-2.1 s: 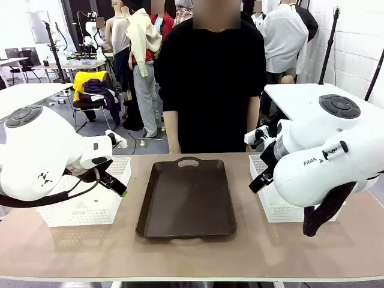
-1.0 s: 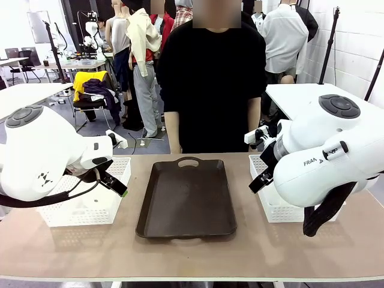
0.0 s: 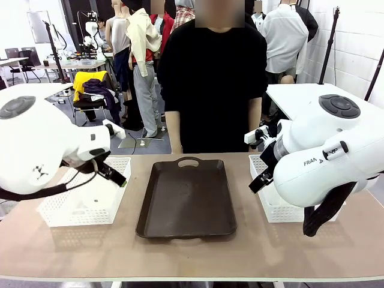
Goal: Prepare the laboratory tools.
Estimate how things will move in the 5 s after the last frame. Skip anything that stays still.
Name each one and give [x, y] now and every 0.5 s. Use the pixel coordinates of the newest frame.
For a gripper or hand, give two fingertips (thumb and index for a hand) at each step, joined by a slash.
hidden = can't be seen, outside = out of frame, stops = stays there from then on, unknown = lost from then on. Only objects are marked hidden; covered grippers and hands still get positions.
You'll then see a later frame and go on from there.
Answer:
hand on the right: [248, 158]/[252, 167] [248, 157]/[252, 167] [249, 157]/[252, 167] [249, 157]/[253, 167] [249, 157]/[252, 167] [248, 157]/[251, 166] [248, 157]/[251, 166] [246, 156]/[250, 166] [249, 156]/[253, 165] [254, 156]/[258, 165] [259, 139]/[264, 143]
robot's left gripper: [123, 183]/[104, 171] [119, 157]/[96, 149] [120, 156]/[97, 150] [120, 156]/[96, 149] [99, 129]/[77, 130] [65, 132]/[44, 137] [76, 129]/[56, 135] [38, 117]/[29, 139] [7, 117]/[10, 146] outside/[7, 161] [0, 129]/[10, 158]
robot's right gripper: [273, 176]/[253, 190] [273, 176]/[253, 190] [273, 176]/[253, 190] [273, 174]/[253, 188] [288, 137]/[265, 139] [318, 140]/[297, 135] [314, 137]/[293, 131] [349, 120]/[341, 89] [354, 128]/[355, 90] [365, 137]/[370, 96] [374, 160]/[373, 118]

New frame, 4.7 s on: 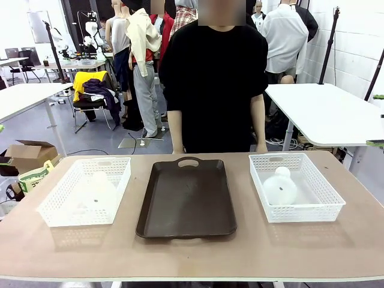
hand on the left: [186, 164]/[181, 174] [186, 164]/[181, 174] [187, 164]/[182, 175] [188, 165]/[183, 175] [187, 165]/[182, 175] [183, 165]/[177, 175] [177, 165]/[172, 175] [175, 165]/[170, 175] [176, 165]/[170, 175] [178, 164]/[172, 174] [179, 163]/[174, 174]
hand on the right: [256, 156]/[260, 165] [262, 128]/[268, 128] [265, 130]/[278, 143] [265, 131]/[279, 145] [263, 128]/[276, 143] [258, 125]/[271, 139] [253, 123]/[266, 138] [251, 123]/[265, 138] [253, 124]/[266, 139] [255, 124]/[268, 139] [254, 126]/[267, 142]
robot's left gripper: [0, 132]/[9, 161] outside/[10, 156] stops
robot's right gripper: [370, 143]/[374, 101] [373, 172]/[370, 132] [366, 171]/[365, 133] [366, 171]/[365, 133] [366, 171]/[365, 133] [365, 171]/[362, 133] [349, 161]/[332, 130] [322, 171]/[292, 155] [317, 172]/[289, 161] [318, 172]/[289, 161] [302, 172]/[276, 162]

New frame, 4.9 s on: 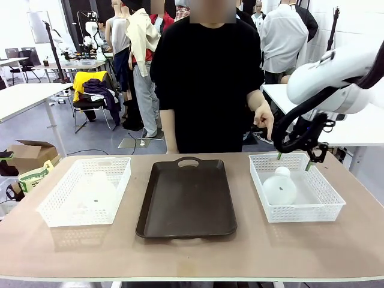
hand on the right: [256, 124]/[269, 140] [250, 137]/[259, 150] [244, 151]/[250, 161] [241, 157]/[246, 166] [241, 157]/[246, 167] [245, 158]/[249, 167] [248, 158]/[252, 167] stops
robot's right gripper: [305, 170]/[279, 160] [301, 176]/[276, 167] [299, 177]/[276, 167] [296, 178]/[273, 169] [293, 181]/[270, 172] [291, 182]/[273, 175] [291, 182]/[277, 177] stops

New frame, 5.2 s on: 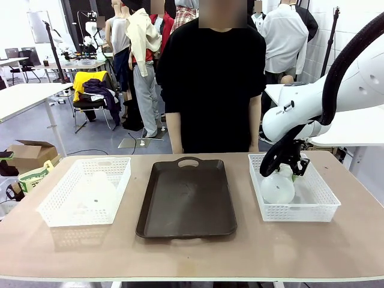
translucent plastic conical flask: [278, 185] [282, 174] [287, 163] [291, 153] [292, 156] [291, 156] [265, 145] [229, 136] [213, 146] [206, 153] [204, 154]
hand on the left: [184, 166]/[179, 176] [191, 153]/[188, 162] [197, 140]/[196, 148] [196, 133]/[192, 140] [190, 145]/[183, 153] [188, 146]/[179, 154] [186, 147]/[177, 155] [178, 145]/[170, 152] [162, 126]/[150, 114] [170, 107]/[156, 86] [171, 106]/[158, 83]
hand on the right: [249, 158]/[253, 167] [249, 158]/[254, 167] [250, 158]/[254, 167] [250, 158]/[254, 167] [250, 157]/[254, 166] [250, 157]/[254, 166] outside [248, 156]/[253, 165] [250, 154]/[254, 162] [252, 151]/[255, 159] [251, 150]/[255, 158]
robot's right gripper: [292, 181]/[278, 176] [292, 168]/[278, 163] [297, 155]/[282, 149] [301, 144]/[283, 140] [302, 147]/[284, 143] [301, 146]/[283, 142] [269, 129]/[251, 128] [216, 115]/[201, 117] [201, 128]/[187, 131] [195, 138]/[182, 140] [195, 137]/[181, 139]

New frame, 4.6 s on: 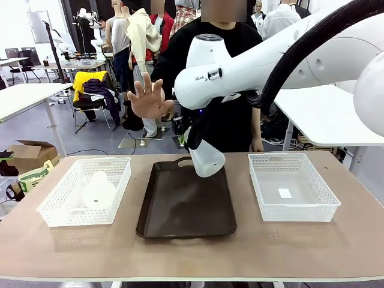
translucent plastic conical flask: [205, 154] [204, 154] [204, 155] [204, 155] [204, 155] [204, 155] [203, 155] [203, 155] [203, 155] [203, 155] [192, 143]
hand on the left: [173, 103]/[159, 81] [170, 106]/[158, 83] [168, 109]/[156, 86] [166, 112]/[154, 88] [162, 113]/[154, 93] [153, 109]/[157, 113] [144, 105]/[160, 133] [152, 113]/[163, 136] [155, 133]/[141, 127] [175, 141]/[171, 144] [167, 153]/[163, 161]
hand on the right: [252, 150]/[256, 158] [251, 150]/[255, 158] [250, 149]/[254, 157] [250, 149]/[254, 157] [250, 149]/[254, 157] [251, 150]/[255, 158] [252, 150]/[256, 158] [253, 150]/[257, 158] [252, 150]/[256, 158] [245, 155]/[250, 164] [237, 156]/[241, 165]
robot's right gripper: [195, 137]/[182, 139] [195, 137]/[181, 139] [195, 137]/[181, 139] [195, 137]/[181, 139] [195, 137]/[181, 139] [195, 137]/[181, 139] [195, 137]/[181, 139] [195, 137]/[181, 139] [195, 137]/[181, 139] [193, 136]/[180, 138] [178, 122]/[166, 123]

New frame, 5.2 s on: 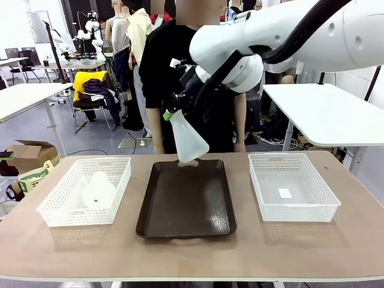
translucent plastic conical flask: [188, 139] [188, 140] [188, 141] [187, 143] [186, 146] [184, 148] [184, 151] [185, 156] [186, 160] [187, 163] [188, 164]
hand on the right: [234, 156]/[238, 165] [233, 146]/[234, 154] [231, 135]/[230, 144] [230, 127]/[227, 135] outside outside outside outside outside outside outside
robot's right gripper: [176, 116]/[166, 116] [171, 114]/[166, 114] [174, 118]/[170, 118] [169, 121]/[166, 123] [170, 121]/[170, 128] [177, 124]/[176, 131] [177, 128]/[176, 134] [181, 132]/[180, 137] [181, 138]/[180, 143] [181, 140]/[180, 145] [185, 138]/[184, 147]

